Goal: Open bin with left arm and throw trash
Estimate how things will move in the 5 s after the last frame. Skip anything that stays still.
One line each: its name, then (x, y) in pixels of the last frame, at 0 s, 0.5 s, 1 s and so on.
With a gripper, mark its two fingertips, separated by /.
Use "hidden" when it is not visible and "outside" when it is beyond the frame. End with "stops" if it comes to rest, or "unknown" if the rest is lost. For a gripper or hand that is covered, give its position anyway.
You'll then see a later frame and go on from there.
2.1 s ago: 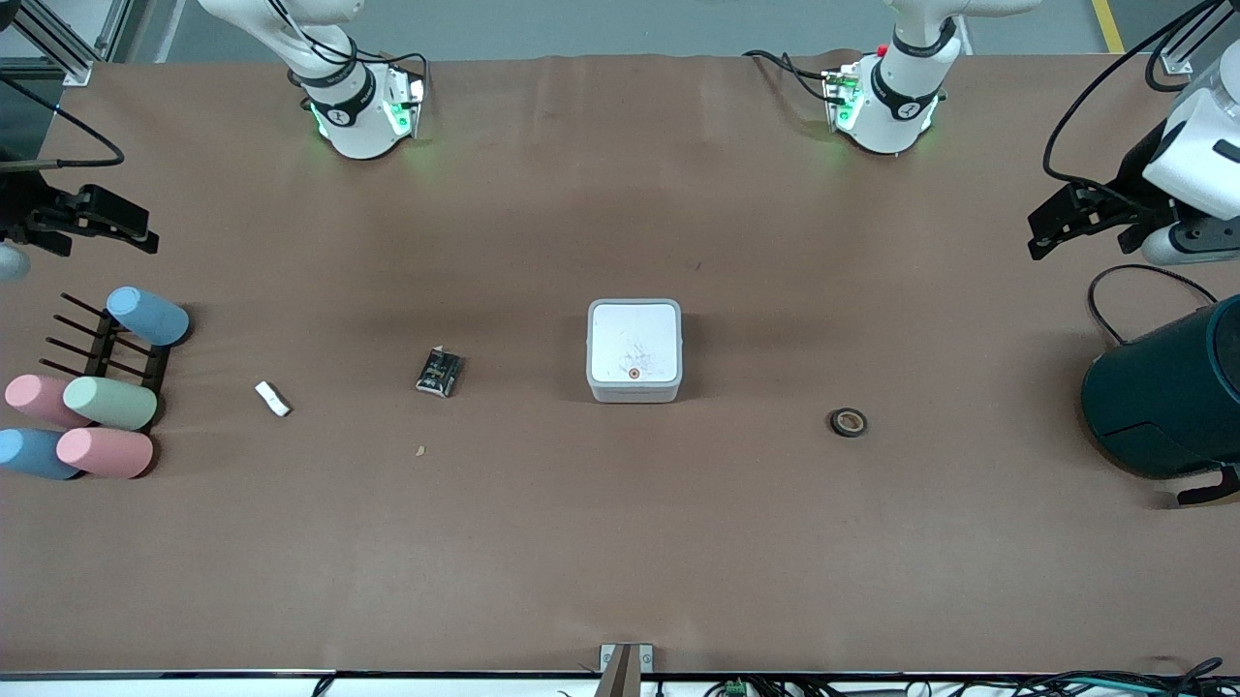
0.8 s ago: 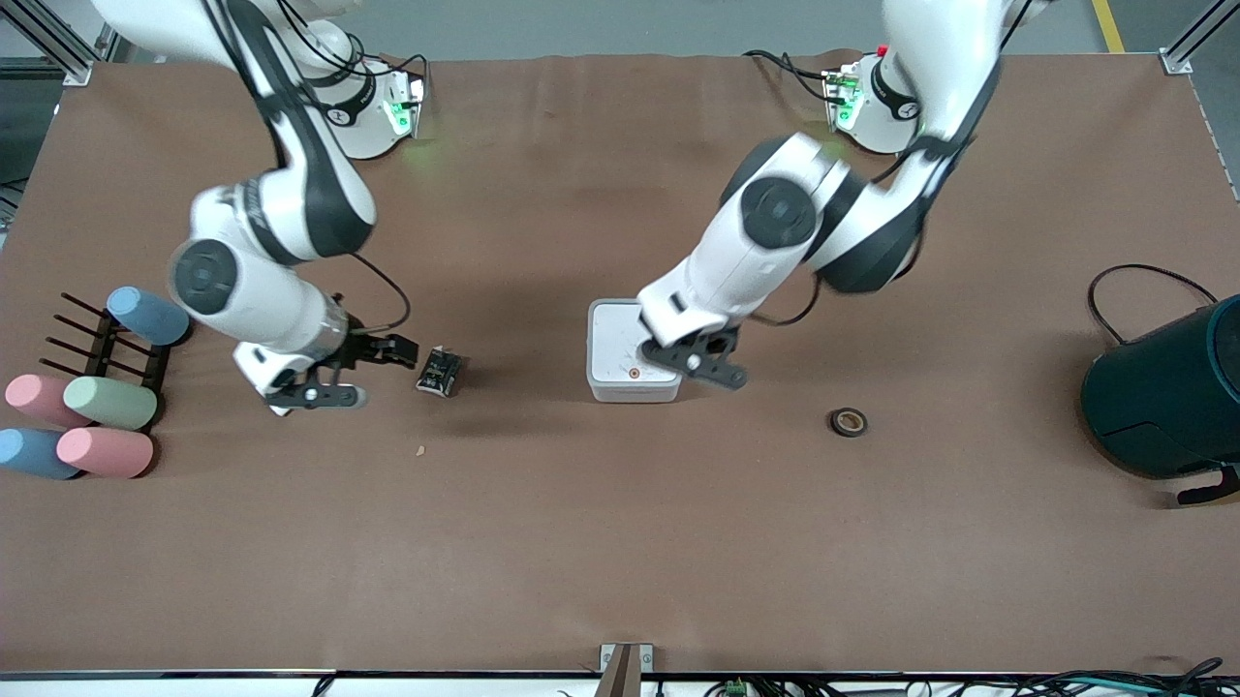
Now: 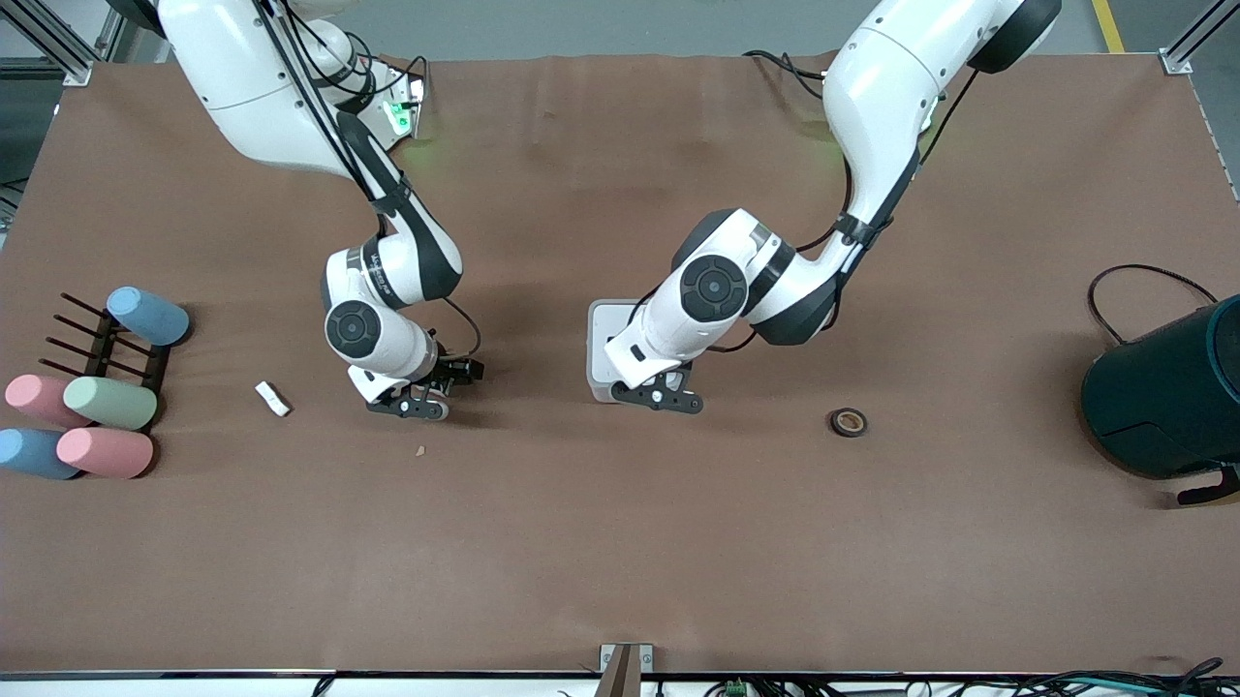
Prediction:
small black packet: (440, 372) (440, 372) (489, 373) (581, 348) (600, 348) (619, 347) (630, 347) stops
black tape roll: (847, 422) (847, 422) hidden (847, 422) hidden hidden hidden hidden hidden (661, 350) (661, 350)
robot's left gripper: (634, 368)/(634, 368) (720, 368)/(722, 369) (852, 421)/(881, 428) (825, 418)/(877, 433) (823, 412)/(870, 425) (836, 421)/(866, 431) (745, 388)/(780, 395) (647, 338)/(678, 341) (644, 340)/(696, 340) (757, 378)/(822, 369) (932, 314)/(1010, 316)
robot's right gripper: (429, 370)/(469, 374) (432, 368)/(448, 371) (483, 378)/(500, 384) (601, 342)/(619, 344) (611, 333)/(645, 336) (544, 353)/(599, 365) (350, 375)/(403, 383) (232, 387)/(284, 379) (243, 388)/(293, 376) (263, 391)/(295, 384) (285, 387)/(295, 386)

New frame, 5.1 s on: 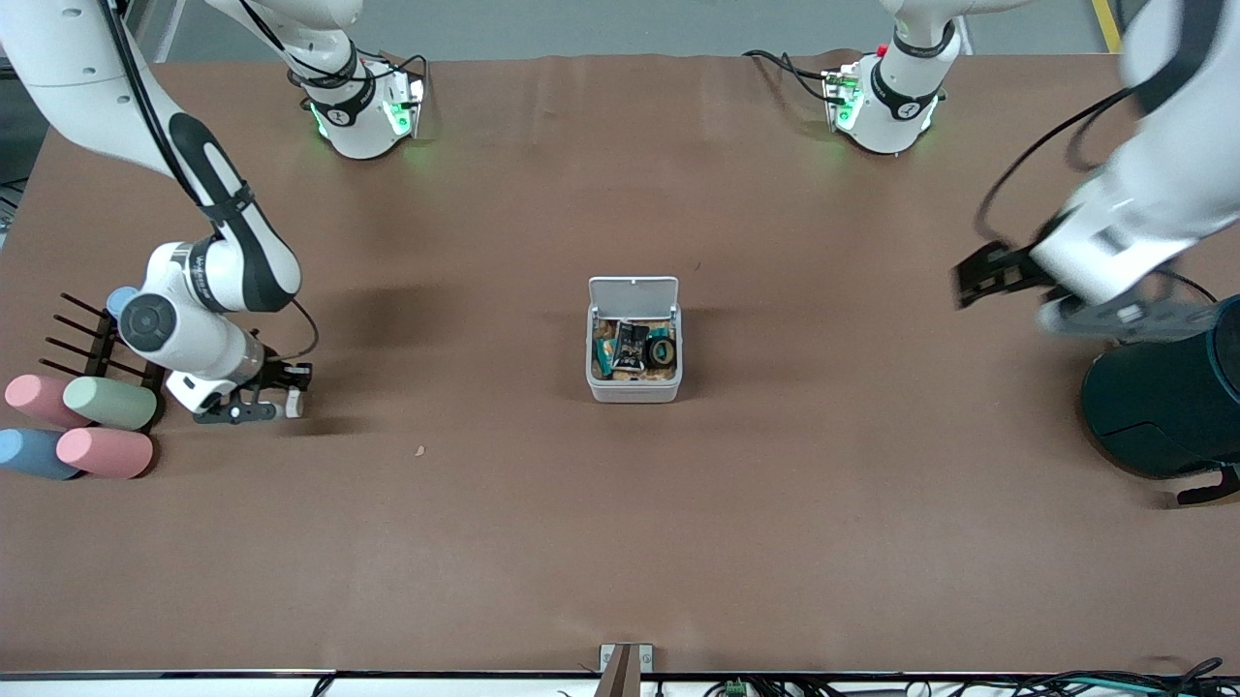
small white stick: (294, 401) (394, 371) (532, 345) (596, 349) (606, 344) (616, 340) stops
robot's left gripper: (965, 300)/(1045, 304) (1050, 256)/(1135, 257) (1047, 251)/(1132, 250) (1046, 254)/(1131, 254) (1041, 257)/(1126, 257) (1044, 257)/(1128, 257) (1074, 263)/(1157, 259) stops
robot's right gripper: (292, 386)/(302, 386) (386, 353)/(397, 355) (559, 325)/(570, 329) (609, 332)/(619, 336) (628, 317)/(637, 320) (614, 321)/(643, 333) (597, 319)/(636, 335) (417, 307)/(469, 330) (207, 290)/(272, 301) (141, 234)/(216, 243) (120, 233)/(196, 243)

